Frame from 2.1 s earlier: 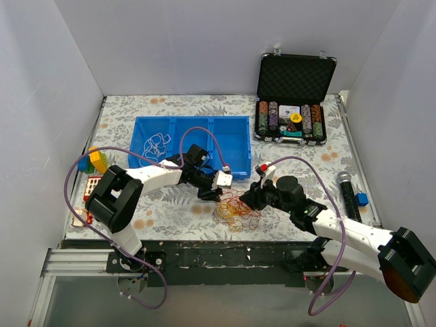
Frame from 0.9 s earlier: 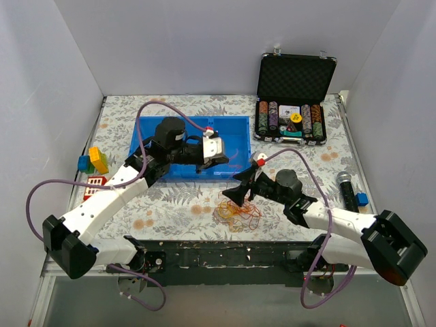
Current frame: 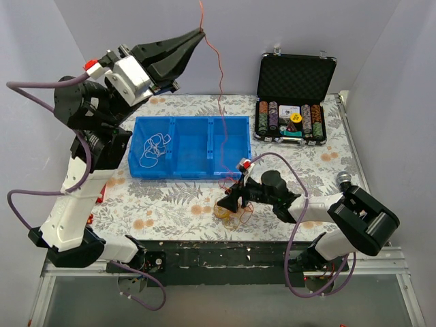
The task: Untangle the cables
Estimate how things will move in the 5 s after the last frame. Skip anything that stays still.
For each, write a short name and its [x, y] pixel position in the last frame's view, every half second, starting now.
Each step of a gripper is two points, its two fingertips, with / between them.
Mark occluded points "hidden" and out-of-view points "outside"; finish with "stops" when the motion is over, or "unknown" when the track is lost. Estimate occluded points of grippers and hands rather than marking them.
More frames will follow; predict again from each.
red cable: [221, 119] [215, 114] [206, 111] [203, 107] [137, 143] [74, 137] [183, 98] [180, 113] [177, 92] [205, 96] [174, 89]
red cable: [234, 207] [232, 212] [234, 213] [241, 208] [261, 201] [257, 211] [251, 211] stops
red cable: [242, 211] [239, 213] [239, 214] [244, 210] [263, 200] [259, 208] [256, 212] stops
yellow cable: [221, 211] [220, 212] [221, 211] [231, 204] [253, 196] [246, 204] [240, 209] stops
yellow cable: [230, 217] [228, 216] [228, 216] [237, 210] [256, 201] [250, 211] [248, 215] stops
robot's left gripper: [203, 28]/[204, 30] outside outside outside outside [92, 9]/[95, 10] [148, 31]/[150, 32] [165, 27]/[167, 28] [169, 16]/[171, 16] [157, 11]/[158, 11] [170, 14]/[172, 15]
robot's right gripper: [217, 202]/[224, 192] [221, 209]/[229, 201] [223, 206]/[232, 200] [238, 197]/[238, 197] [264, 193]/[264, 193] [253, 201]/[253, 201] [247, 198]/[247, 198] [247, 198]/[247, 198] stops

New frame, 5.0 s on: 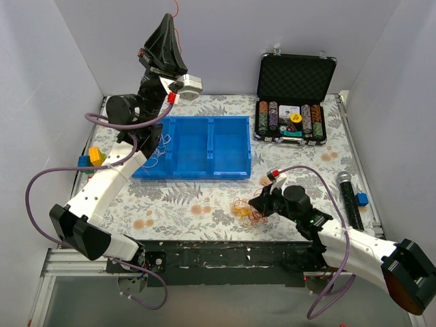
red cable: [174, 87] [179, 103] [188, 105] [207, 103] [196, 105] [184, 108] [180, 113] [187, 129] [193, 141] [194, 147] [193, 146]
robot's left gripper: [170, 14]/[171, 15] [165, 4]/[167, 5] outside [177, 9]/[178, 9] outside [167, 10]/[169, 11] [163, 28]/[164, 28] [174, 73]/[175, 74] [182, 110]/[182, 111] [191, 131]/[191, 132] [200, 135]/[201, 136]

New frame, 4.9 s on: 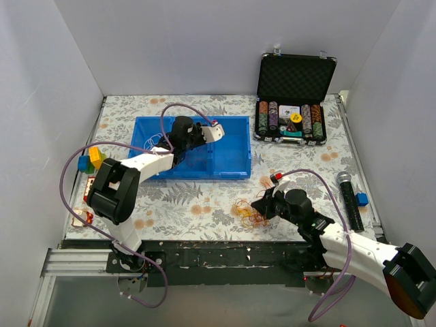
red cable: [251, 213] [251, 213] [247, 209] [244, 205] [245, 207] [245, 207] [244, 207] [243, 204] [239, 185] [234, 172] [219, 137]
red cable: [258, 215] [258, 215] [255, 214] [253, 213] [253, 214] [253, 214] [252, 214] [251, 214] [248, 217] [258, 223] [259, 223]
yellow cable: [243, 211] [243, 211] [240, 210] [238, 208] [238, 210] [238, 211] [237, 211] [236, 212] stops
robot's left gripper: [200, 132]/[200, 132] [197, 140]/[200, 146] [183, 106]/[196, 128] [224, 177]/[222, 202] [232, 192]/[230, 201] [233, 192]/[230, 206] [233, 195]/[232, 202] [235, 200]/[234, 201] [229, 179]/[229, 180] [223, 162]/[224, 164] [206, 129]/[207, 130]
robot's right gripper: [252, 203]/[252, 203] [252, 203]/[252, 203] [250, 202]/[250, 202] [244, 196]/[244, 196] [244, 198]/[244, 198] [244, 198]/[244, 198] [243, 199]/[243, 199] [242, 197]/[242, 197] [243, 199]/[254, 191] [243, 192]/[255, 183] [240, 194]/[250, 187]

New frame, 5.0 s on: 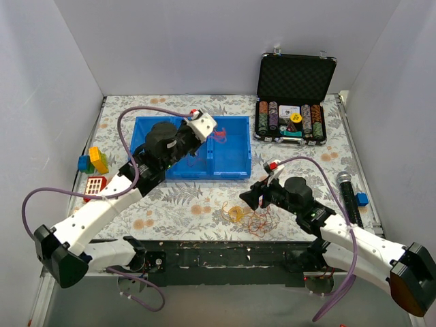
red cable: [219, 135] [200, 152] [194, 157] stops
yellow cable: [234, 214] [234, 214] [234, 214] [234, 214] [234, 216] [232, 204] [229, 179] [226, 153] hidden [232, 143] [232, 143]
robot's left gripper: [204, 128]/[205, 129] [183, 126]/[200, 135] [221, 157]/[227, 179] [231, 196]/[228, 217] [241, 210]/[238, 218] [238, 199]/[237, 201] [236, 160]/[236, 162] [231, 120]/[239, 136] [243, 187]/[236, 213] [242, 213]/[237, 229] [243, 221]/[242, 224]
robot's right gripper: [240, 194]/[250, 187] [241, 194]/[251, 186] [248, 194]/[260, 188] [254, 197]/[264, 193] [257, 198]/[265, 195] [251, 202]/[261, 197] [245, 207]/[251, 203] [248, 202]/[254, 198] [252, 201]/[260, 198] stops

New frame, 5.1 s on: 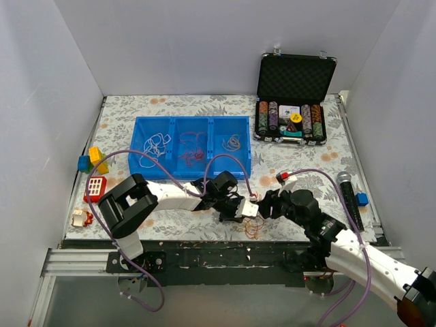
red cable: [255, 222] [246, 222] [253, 169] [244, 182] [239, 188] [234, 193] [236, 202] [243, 209] [245, 192] [248, 181] [229, 161]
yellow cable: [251, 222] [245, 213] [259, 187] [254, 187] [253, 184] [258, 167] [262, 140] [252, 125] [253, 129] [242, 139] [236, 144]
robot's left gripper: [242, 221]/[241, 222] [239, 205]/[239, 207] [248, 170]/[248, 172] [244, 170]/[244, 172] [245, 168]/[245, 169] [248, 164]/[248, 166] [255, 120]/[256, 121] [237, 116]/[237, 117] [244, 121]/[245, 122] [232, 122]/[241, 126] [194, 93]/[209, 94]
robot's right gripper: [254, 204]/[263, 200] [250, 212]/[257, 209] [249, 208]/[254, 206] [245, 191]/[258, 180] [235, 191]/[243, 181] [233, 180]/[233, 180] [238, 198]/[238, 198] [249, 190]/[249, 190] [260, 168]/[260, 168] [266, 155]/[266, 155] [239, 133]/[239, 133]

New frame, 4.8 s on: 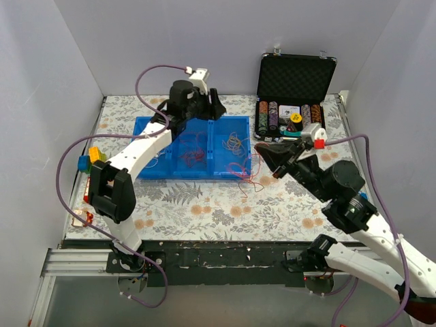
red cable: [247, 173] [195, 138] [191, 133] [193, 141] [194, 145] stops
robot's left gripper: [214, 108]/[225, 109] [152, 72]/[178, 75] [139, 77]/[168, 81] [140, 76]/[168, 81] [140, 75]/[169, 81] [143, 76]/[171, 83] [144, 77]/[172, 84] stops
robot's right gripper: [254, 144]/[254, 144] [203, 116]/[203, 116] [192, 111]/[192, 111] [197, 114]/[214, 105] [249, 136]/[267, 135] [258, 145]/[270, 151] [255, 142]/[259, 150] [255, 142]/[257, 148] [253, 136]/[253, 136] [239, 131]/[243, 133] [252, 134]/[261, 135]

